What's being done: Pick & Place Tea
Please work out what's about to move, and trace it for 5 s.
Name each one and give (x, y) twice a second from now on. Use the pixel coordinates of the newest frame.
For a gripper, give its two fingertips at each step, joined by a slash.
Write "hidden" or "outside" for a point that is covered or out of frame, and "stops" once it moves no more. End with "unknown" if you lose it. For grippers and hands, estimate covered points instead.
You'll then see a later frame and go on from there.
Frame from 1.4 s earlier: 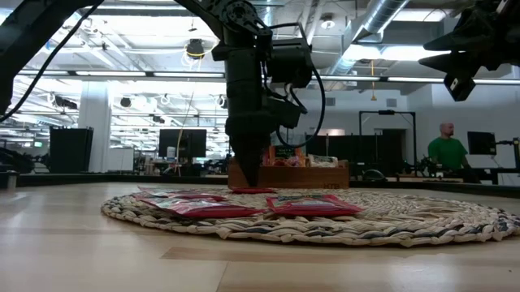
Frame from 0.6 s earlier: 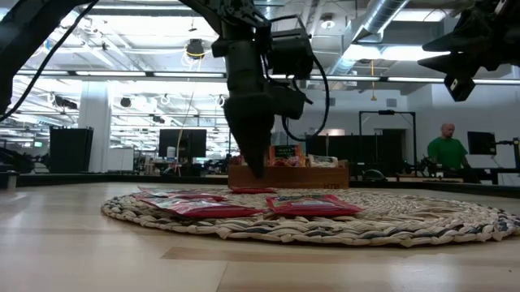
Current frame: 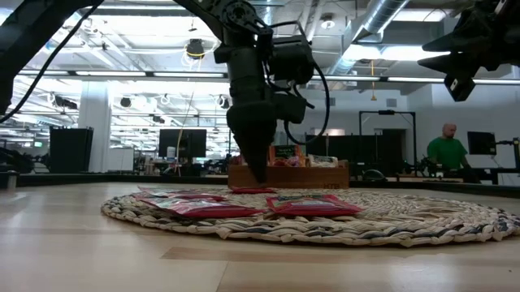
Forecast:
red tea packet: (253, 191) (253, 190) (253, 188) (253, 187) (254, 162) (255, 137) (256, 126) (257, 137) (257, 146) (256, 152) (255, 159)
red tea packet: (311, 205) (307, 204) (303, 203) (299, 202) stops
round woven placemat: (312, 215) (307, 213) (303, 212) (298, 210) stops
robot's left gripper: (263, 182)/(263, 183) (260, 194)/(258, 195) (259, 193)/(259, 195) (258, 191)/(258, 191) (266, 141)/(266, 141) (266, 111)/(266, 112) (260, 112)/(259, 112) (263, 117)/(263, 117) (264, 136)/(264, 136) (262, 147)/(262, 147) (262, 148)/(262, 149)

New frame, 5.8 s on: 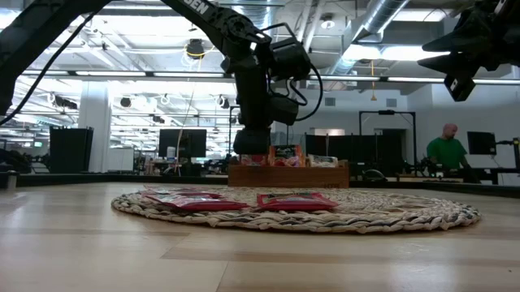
robot's left gripper: (261, 149)/(261, 149) (261, 149)/(261, 150) (260, 142)/(258, 151) (255, 97)/(254, 108) (237, 90)/(239, 96) (192, 96)/(200, 91) (187, 115)/(200, 113) (158, 162)/(168, 164) (168, 165)/(180, 165) (175, 164)/(186, 166) (175, 164)/(187, 166)

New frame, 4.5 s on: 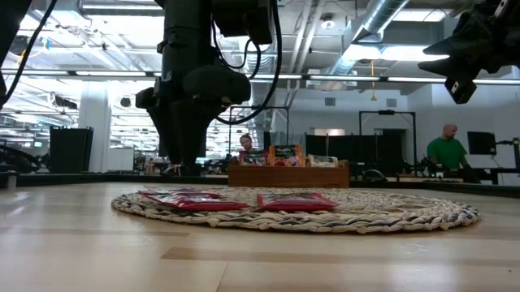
red tea packet: (296, 202) (296, 202) (296, 202) (296, 202) (296, 202) (292, 202) (283, 201) (277, 200) stops
red and white tea packet: (196, 202) (196, 202) (196, 202) (196, 202) (196, 202) (194, 202) (185, 201) (179, 200) stops
robot's left gripper: (175, 164)/(186, 166) (175, 164)/(187, 166) (174, 164)/(186, 167) (164, 173)/(176, 177) (166, 191)/(177, 196) (166, 196)/(176, 200) (172, 197)/(172, 197) (180, 171)/(180, 171) (164, 165)/(172, 171) (163, 190)/(172, 197) (156, 204)/(164, 209)

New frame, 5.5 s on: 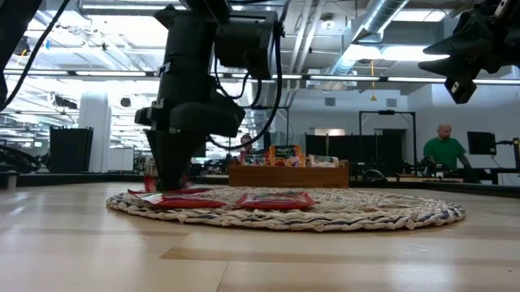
red tea packet: (175, 184) (197, 130) (234, 79) (244, 94) (252, 127) (253, 149) (252, 161) stops
robot's left gripper: (163, 189)/(164, 190) (179, 128)/(179, 128) (229, 68)/(229, 69) (246, 80)/(246, 81) (247, 121)/(247, 121) (252, 141)/(252, 141) (253, 148)/(253, 148) stops

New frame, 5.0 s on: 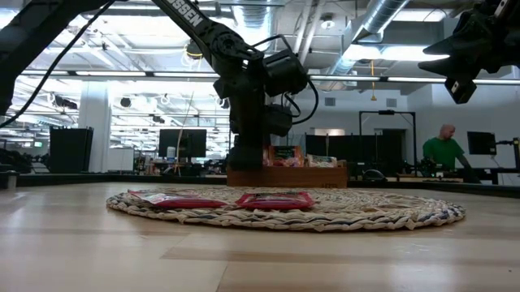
robot's left gripper: (252, 148)/(252, 148) (253, 147)/(252, 152) (245, 121)/(244, 133) (251, 108)/(250, 120) (273, 77)/(272, 89) (280, 15)/outside (276, 87)/(284, 76) (278, 143)/(282, 137) (271, 182)/(275, 180) (276, 200)/(278, 202) (275, 204)/(277, 205)

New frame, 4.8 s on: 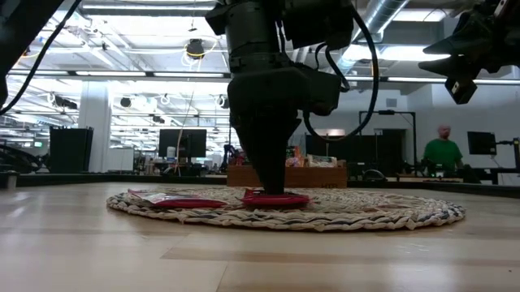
red tea packet: (275, 198) (288, 187) (292, 153) (288, 127) (272, 113) (257, 109) (250, 145) (247, 157) (249, 161) (250, 163) hidden
red and white tea packet: (178, 200) (186, 201) (191, 201) stops
round woven placemat: (286, 208) (299, 211) stops
robot's left gripper: (275, 203)/(277, 205) (281, 205)/(281, 205) (293, 182)/(293, 182) (292, 106)/(292, 106) (259, 95)/(259, 95) (252, 99)/(252, 99) (246, 132)/(246, 132) (246, 140)/(246, 140) (249, 142)/(249, 142) (251, 144)/(251, 144) (242, 152)/(242, 152)

